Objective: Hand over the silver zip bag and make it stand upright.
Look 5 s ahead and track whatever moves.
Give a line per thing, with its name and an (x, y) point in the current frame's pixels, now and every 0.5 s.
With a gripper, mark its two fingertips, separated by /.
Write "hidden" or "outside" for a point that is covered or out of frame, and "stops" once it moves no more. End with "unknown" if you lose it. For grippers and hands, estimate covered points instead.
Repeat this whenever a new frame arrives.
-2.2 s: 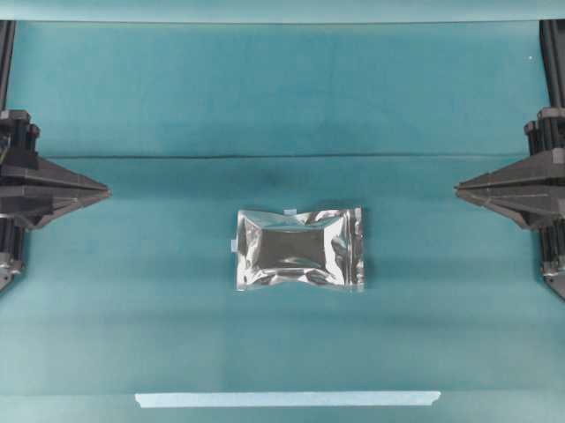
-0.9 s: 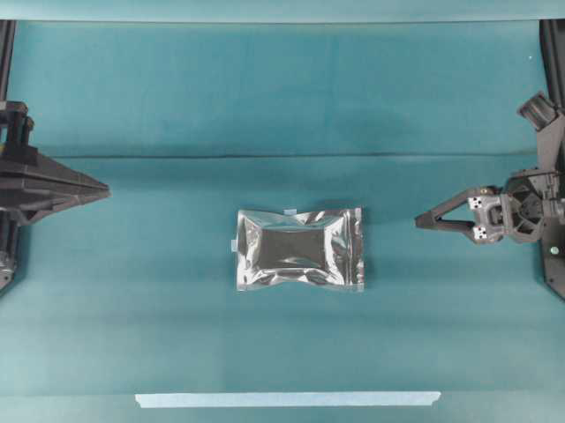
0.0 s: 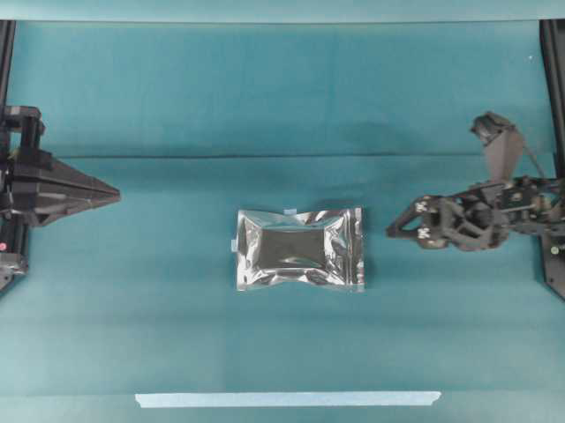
silver zip bag: (300, 249) (300, 249) (300, 249) (300, 249) (301, 249) (302, 249) (301, 256) (305, 256) (313, 255) (314, 246) (312, 231)
right gripper: (387, 230)/(387, 234) (362, 236)/(362, 240) (336, 238)/(337, 243) (328, 236)/(332, 245) (329, 238)/(332, 246) (332, 242)/(333, 247) (334, 250)/(335, 255) (331, 250)/(332, 254) (327, 245)/(329, 249) (324, 236)/(325, 240) (319, 222)/(319, 228)

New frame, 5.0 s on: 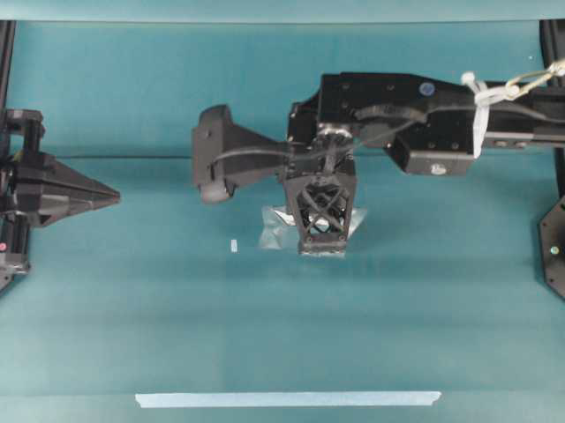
silver zip bag: (312, 231) (294, 223) (292, 224) (295, 224) (293, 224) stops
left gripper: (119, 195)/(119, 200) (119, 194)/(119, 199) (118, 193)/(118, 199) (122, 195)/(122, 201) (137, 199)/(137, 208) (166, 200)/(167, 220) (207, 197)/(209, 232) (247, 194)/(251, 244) (280, 195)/(283, 248) (292, 203)/(294, 243) (293, 211)/(295, 239)
right gripper: (319, 222)/(319, 227) (303, 215)/(303, 220) (300, 216)/(301, 222) (302, 217)/(303, 222) (300, 217)/(301, 222) stops

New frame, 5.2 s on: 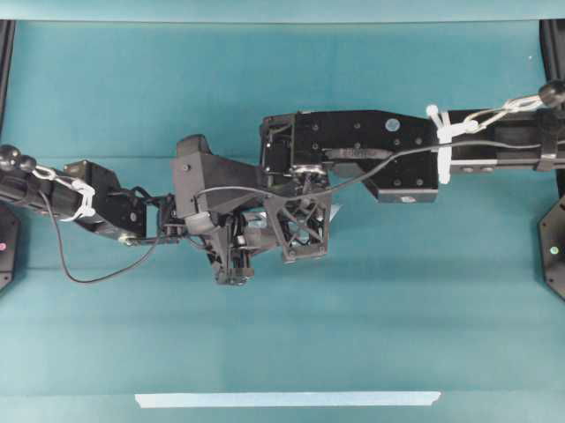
right gripper: (298, 219)/(298, 224) (296, 214)/(299, 230) (296, 193)/(300, 235) (304, 167)/(307, 224) (332, 163)/(328, 219) (364, 161)/(357, 215) (372, 161)/(365, 216) stops

